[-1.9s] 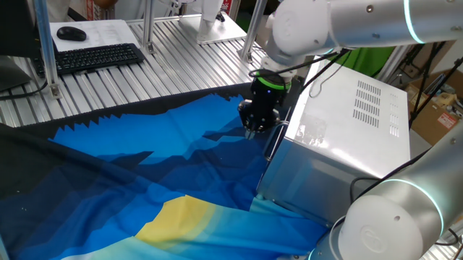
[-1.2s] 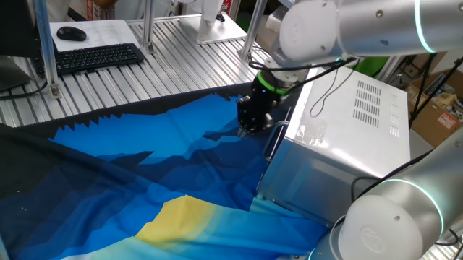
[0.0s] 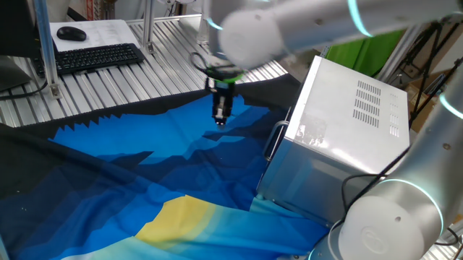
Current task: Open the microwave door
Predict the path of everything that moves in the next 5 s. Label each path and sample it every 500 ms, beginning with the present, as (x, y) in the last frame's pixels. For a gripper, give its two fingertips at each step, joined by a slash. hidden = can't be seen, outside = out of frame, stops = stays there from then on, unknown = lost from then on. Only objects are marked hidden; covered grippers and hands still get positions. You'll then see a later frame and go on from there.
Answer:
black two-finger gripper: (221, 126)/(221, 129) (220, 130)/(220, 132) (225, 133)/(225, 135) (229, 132)/(229, 134) (229, 132)/(229, 134) (229, 132)/(229, 134) (230, 131)/(230, 134) (229, 126)/(234, 131) (228, 123)/(237, 129) (225, 118)/(241, 126) (223, 114)/(245, 123)

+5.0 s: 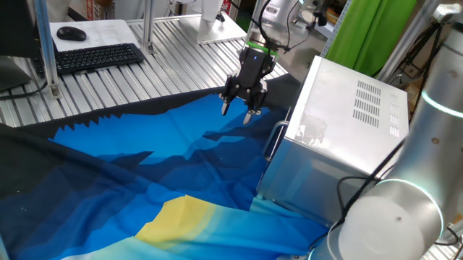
black two-finger gripper: (223, 114)/(245, 123) (223, 115)/(246, 125) (223, 118)/(246, 126) (223, 118)/(244, 126) (222, 117)/(242, 127) (222, 118)/(243, 127) (222, 118)/(244, 127) (222, 118)/(244, 127) (222, 118)/(245, 127) (222, 120)/(245, 126) (227, 123)/(242, 126)

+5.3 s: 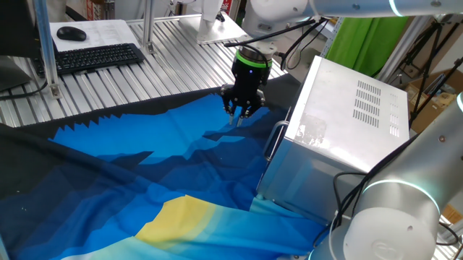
black two-finger gripper: (230, 124)/(239, 126) (232, 125)/(237, 126) (233, 125)/(237, 125) (234, 125)/(237, 125) (235, 126)/(240, 126) (236, 127)/(244, 125) (240, 128)/(249, 125) (244, 129)/(253, 126) (250, 129)/(258, 126) (255, 126)/(262, 123) (261, 127)/(266, 123)

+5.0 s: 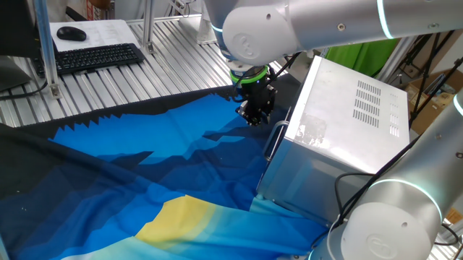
black two-finger gripper: (261, 127)/(266, 123) (264, 127)/(269, 123) (264, 127)/(268, 125) (264, 128)/(267, 127) (260, 127)/(263, 127) (257, 126)/(259, 127) (255, 125)/(257, 127) (255, 123)/(256, 125) (255, 121)/(256, 123) (258, 119)/(258, 121) (263, 122)/(263, 124)

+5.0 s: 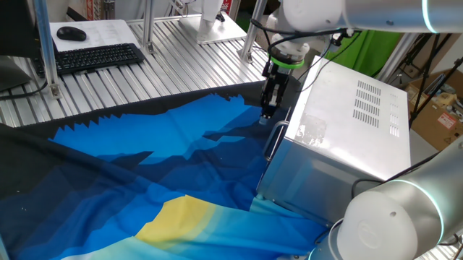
black two-finger gripper: (263, 122)/(263, 124) (265, 121)/(265, 123) (268, 121)/(268, 123) (270, 124)/(269, 127) (273, 128)/(272, 130) (275, 130)/(274, 132) (274, 130)/(273, 132) stops

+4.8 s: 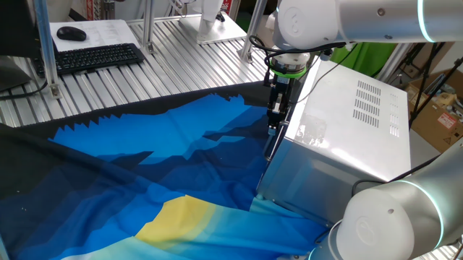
microwave door: (292, 117) (292, 117) (292, 117) (291, 117) (290, 116) (283, 110) (276, 104) (278, 105) stops
black two-finger gripper: (272, 133)/(271, 135) (276, 135)/(276, 137) (277, 134)/(276, 136) (276, 133)/(275, 135) (275, 132)/(274, 134) (259, 118)/(259, 120) (244, 104)/(243, 106) (243, 93)/(242, 95) (238, 83)/(237, 85) stops

